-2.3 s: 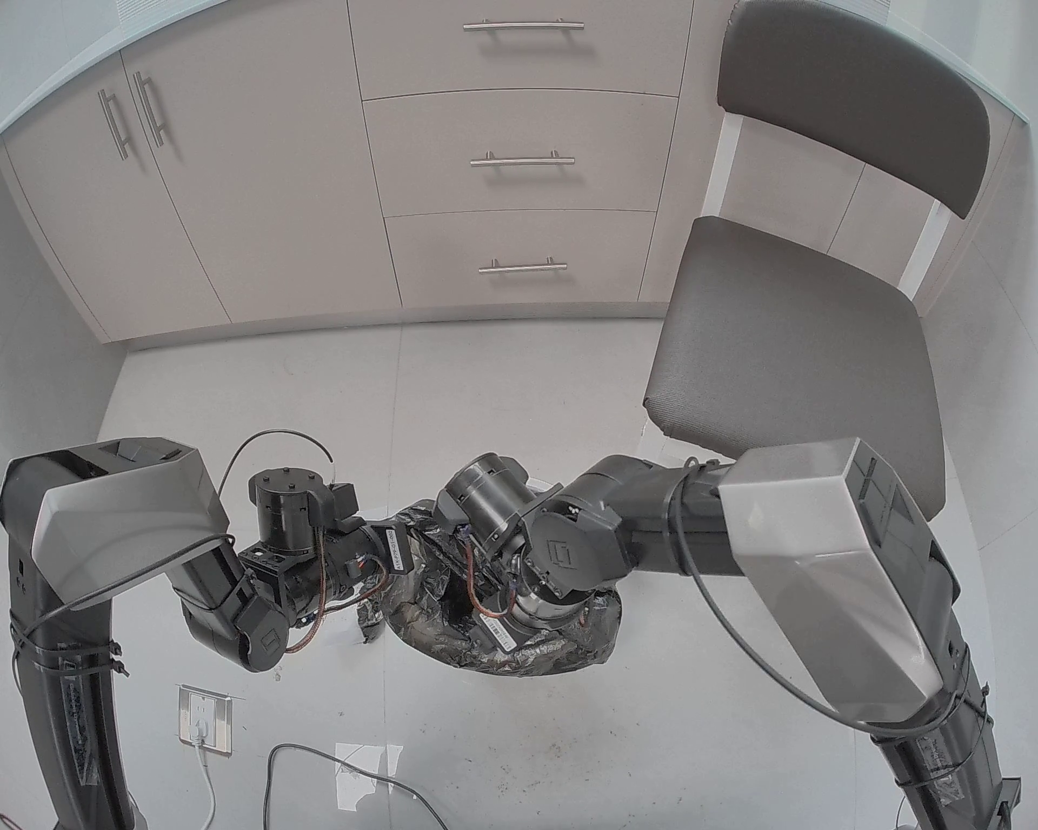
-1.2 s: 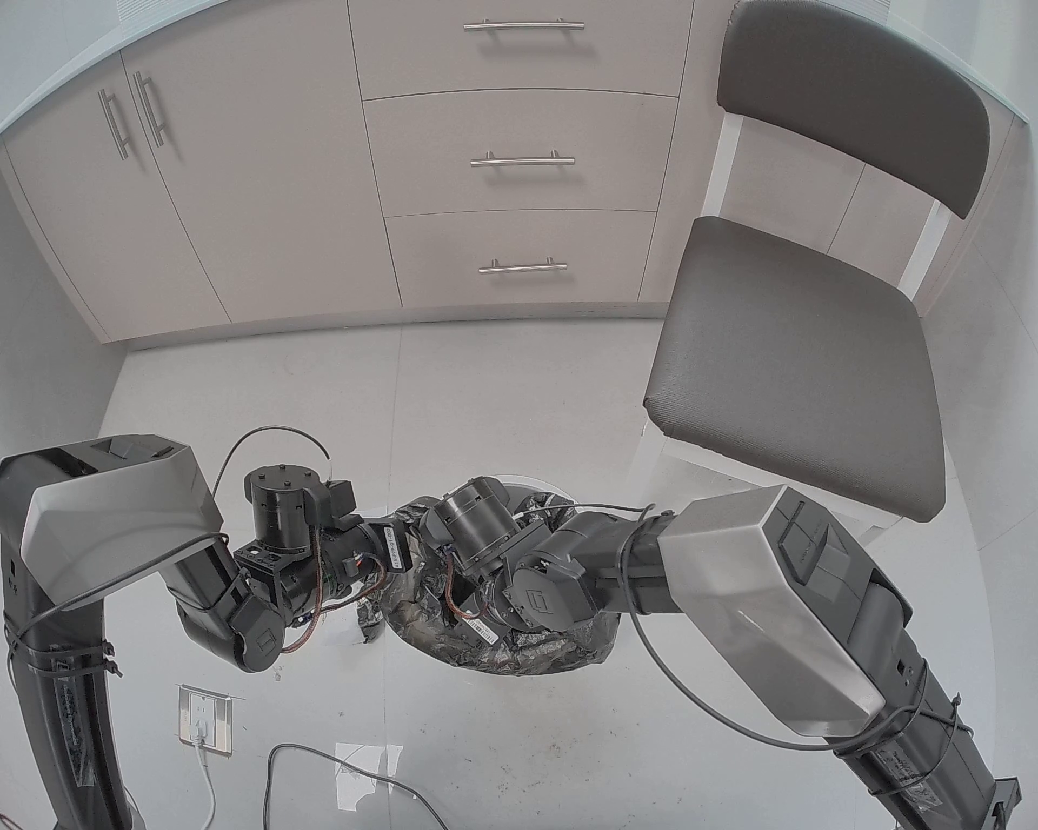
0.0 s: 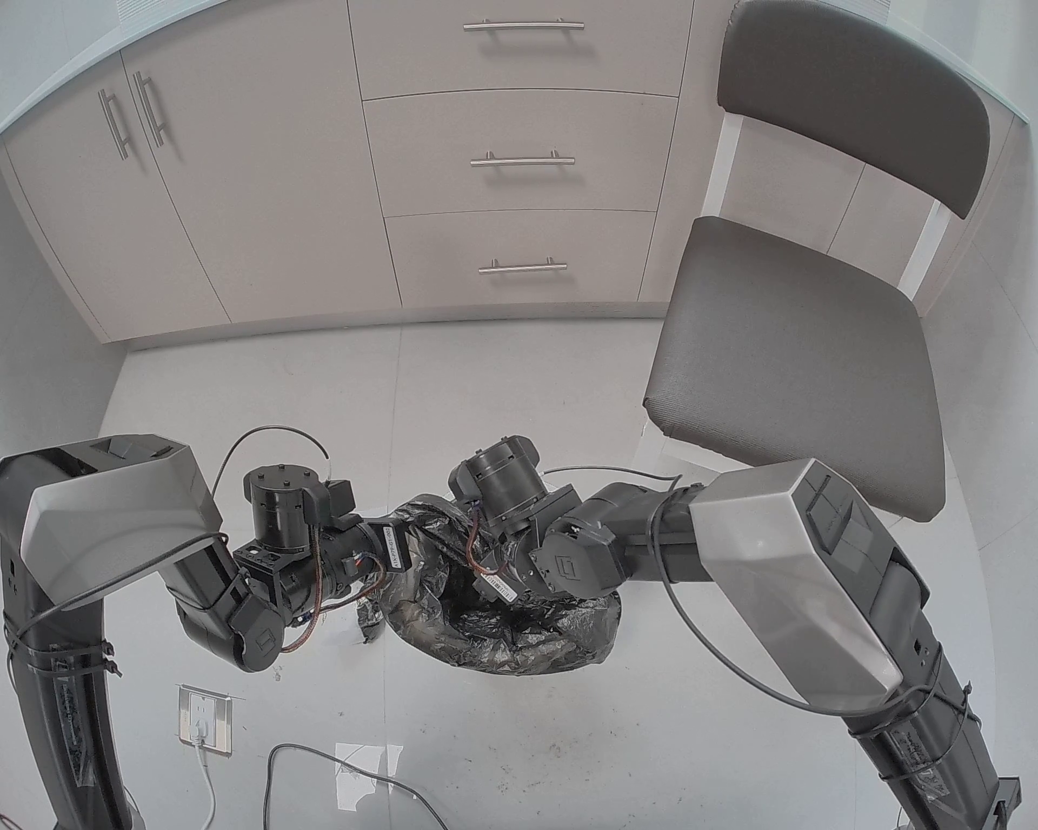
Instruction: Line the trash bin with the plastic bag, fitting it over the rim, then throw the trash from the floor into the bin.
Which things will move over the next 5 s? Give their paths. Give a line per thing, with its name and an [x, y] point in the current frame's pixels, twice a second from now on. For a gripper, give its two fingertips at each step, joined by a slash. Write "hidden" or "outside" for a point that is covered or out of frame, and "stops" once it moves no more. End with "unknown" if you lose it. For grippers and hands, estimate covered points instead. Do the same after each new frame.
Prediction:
black plastic bag: [501, 585] [502, 583] [503, 582] [504, 579] [506, 576] [506, 572] stops
robot's left gripper: [407, 519]/[410, 519] [407, 519]/[411, 519] [407, 518]/[411, 518] [407, 516]/[410, 516] [410, 514]/[413, 514] [407, 503]/[410, 503] [405, 491]/[408, 490] [408, 491]/[411, 491] [385, 489]/[428, 485] [373, 475]/[438, 469] [380, 488]/[446, 479]
robot's right gripper: [489, 573]/[545, 514] [502, 554]/[552, 488] [526, 534]/[575, 469] [537, 516]/[587, 453] [550, 505]/[601, 445] [547, 509]/[599, 451] [540, 511]/[592, 453] [536, 511]/[590, 454] [535, 511]/[588, 454] [535, 504]/[590, 448] [536, 499]/[594, 444]

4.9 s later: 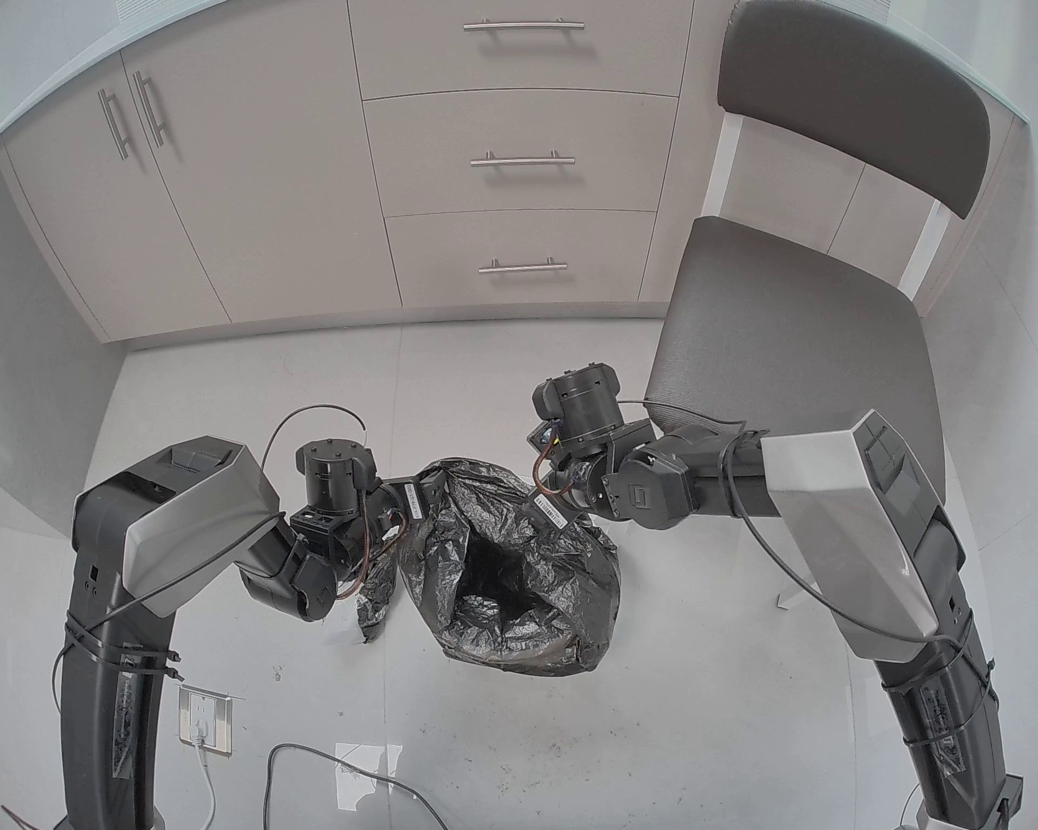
robot's left gripper: [377, 483]/[443, 475] [386, 492]/[453, 483] [394, 488]/[467, 481] [373, 500]/[450, 492] [341, 500]/[421, 489] [341, 502]/[421, 493] [351, 505]/[433, 497] [355, 516]/[437, 511] [349, 506]/[430, 499] [335, 497]/[416, 488] [292, 484]/[369, 472]
robot's right gripper: [533, 501]/[590, 445] [545, 493]/[602, 440] [538, 498]/[600, 447] [550, 566]/[630, 527] [497, 637]/[585, 593] [450, 664]/[529, 625] [423, 662]/[494, 615] [430, 657]/[492, 608] [437, 660]/[498, 612] [444, 668]/[503, 621] [442, 693]/[499, 644]

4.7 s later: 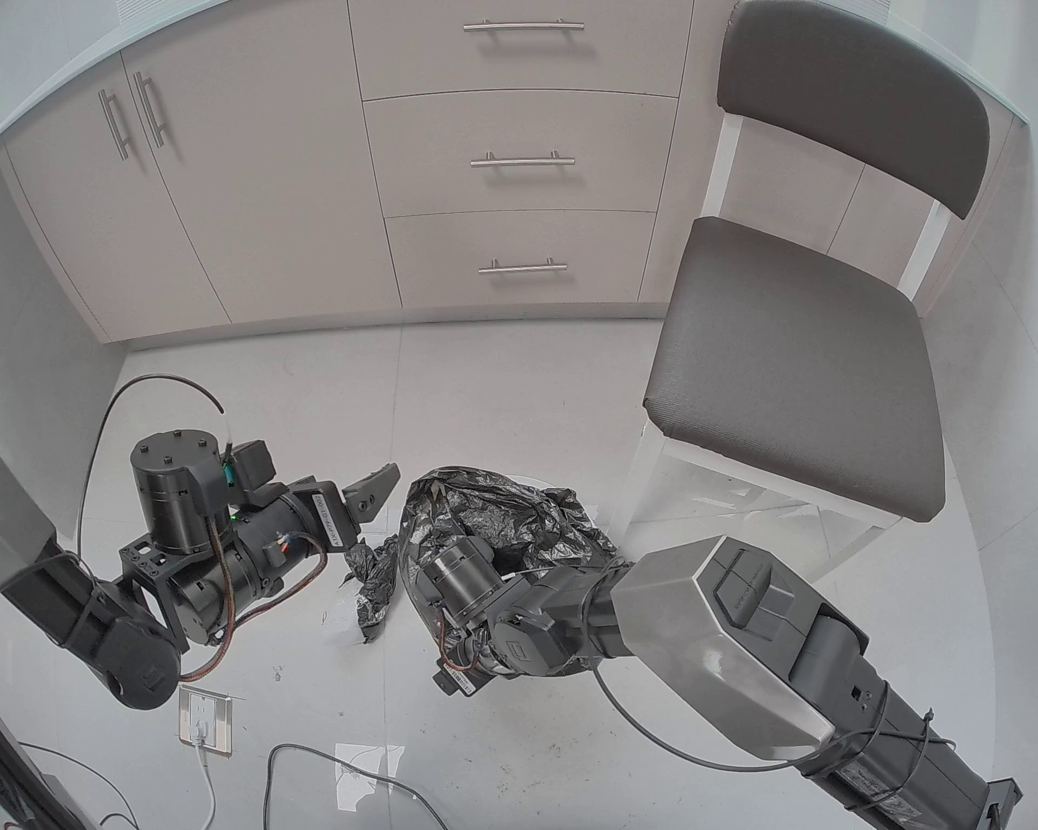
black plastic bag: [509, 572] [508, 580] [503, 600] [501, 615] [502, 624] [504, 632] stops
round trash bin: [509, 576] [508, 582] [503, 598] [501, 613] [502, 623] [504, 632] stops
robot's left gripper: [315, 485]/[394, 474] [290, 486]/[366, 473] [295, 494]/[371, 484] [296, 494]/[372, 483] [297, 493]/[372, 482] [299, 493]/[375, 483] [301, 488]/[378, 478] [318, 486]/[400, 487] [317, 496]/[399, 497] [326, 514]/[407, 517] [363, 545]/[441, 572]
robot's right gripper: [444, 675]/[503, 627] [447, 704]/[503, 655] [455, 715]/[513, 668] [466, 724]/[530, 681] [477, 740]/[544, 699] [465, 732]/[536, 693] [435, 677]/[509, 624] [426, 598]/[490, 536] [446, 593]/[504, 532] [483, 566]/[541, 508] [492, 552]/[553, 496]

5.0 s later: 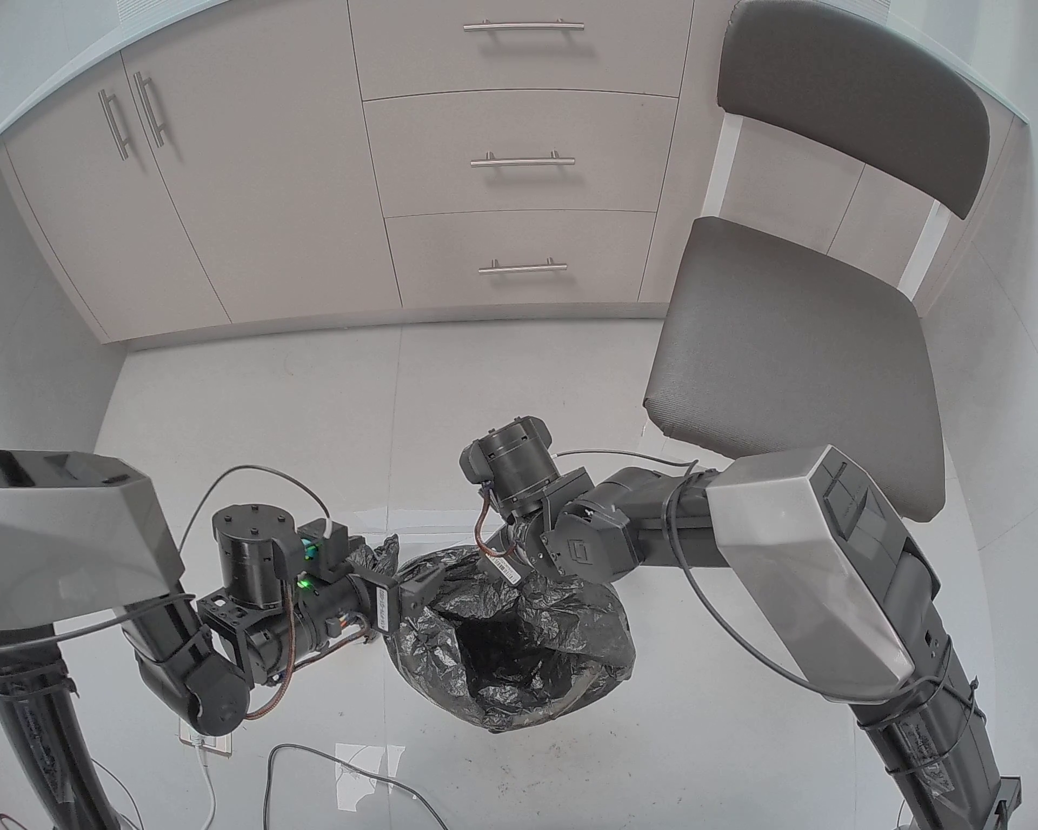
robot's left gripper: [363, 545]/[441, 572] [387, 563]/[456, 599] [367, 539]/[437, 562] [367, 538]/[438, 559] [361, 530]/[432, 548] [356, 531]/[426, 548] [356, 529]/[427, 543] [355, 524]/[426, 538] [356, 526]/[426, 539] [356, 528]/[426, 541] [356, 536]/[424, 549]
robot's right gripper: [492, 552]/[553, 496] [491, 549]/[553, 493] [494, 539]/[556, 486] [506, 526]/[570, 479] [513, 527]/[576, 482] [518, 536]/[579, 492] [513, 535]/[575, 490] [502, 523]/[566, 478] [520, 513]/[584, 470] [530, 519]/[594, 478] [532, 533]/[594, 491]

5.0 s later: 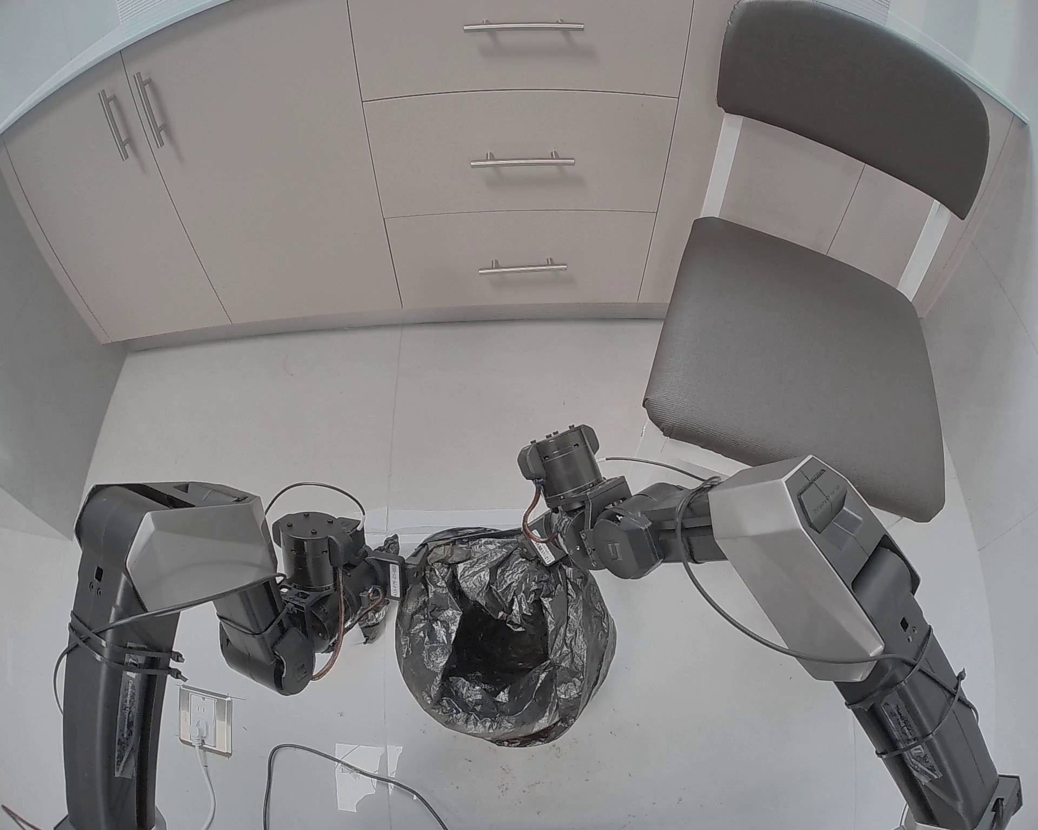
robot's left gripper: [356, 536]/[424, 549] [356, 539]/[425, 552] [356, 542]/[424, 555] [355, 540]/[424, 552] [345, 534]/[416, 545] [341, 530]/[416, 541] [382, 549]/[460, 564] [397, 563]/[471, 577] [395, 573]/[466, 589] [392, 581]/[461, 596] [389, 582]/[457, 599]
robot's right gripper: [532, 533]/[594, 491] [551, 535]/[612, 496] [558, 555]/[617, 517] [566, 562]/[624, 525] [570, 550]/[631, 512] [590, 554]/[663, 519] [560, 594]/[635, 557] [547, 614]/[620, 582] [555, 618]/[626, 590] [561, 625]/[630, 596] [566, 623]/[634, 595]

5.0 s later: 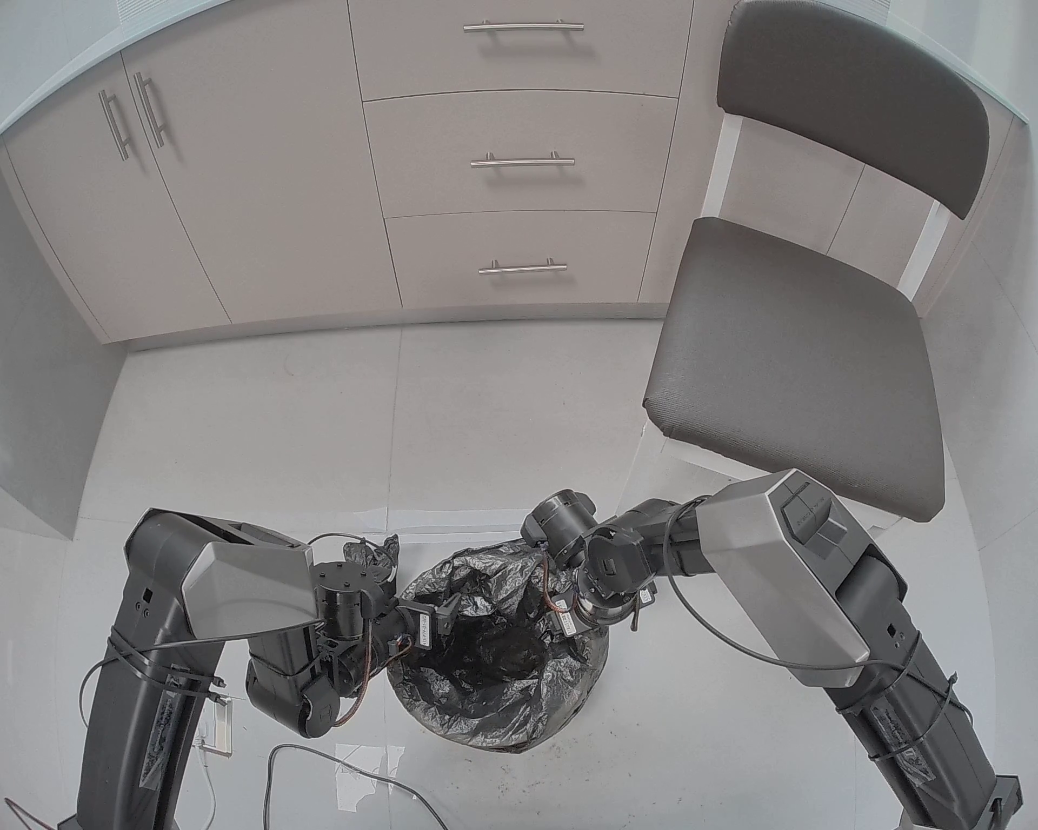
robot's left gripper: [389, 582]/[457, 599] [382, 582]/[450, 598] [382, 579]/[450, 595] [382, 580]/[450, 596] [380, 580]/[449, 596] [379, 578]/[448, 595] [378, 579]/[447, 595] [375, 572]/[445, 586] [349, 507]/[427, 518] [270, 484]/[353, 496] [217, 476]/[286, 488]
robot's right gripper: [566, 623]/[634, 595] [537, 619]/[610, 586] [498, 588]/[571, 558] [525, 596]/[593, 566] [528, 598]/[596, 569] [543, 623]/[612, 585] [576, 644]/[642, 603] [560, 645]/[630, 606] [539, 632]/[617, 588] [608, 556]/[705, 505] [701, 511]/[802, 477]

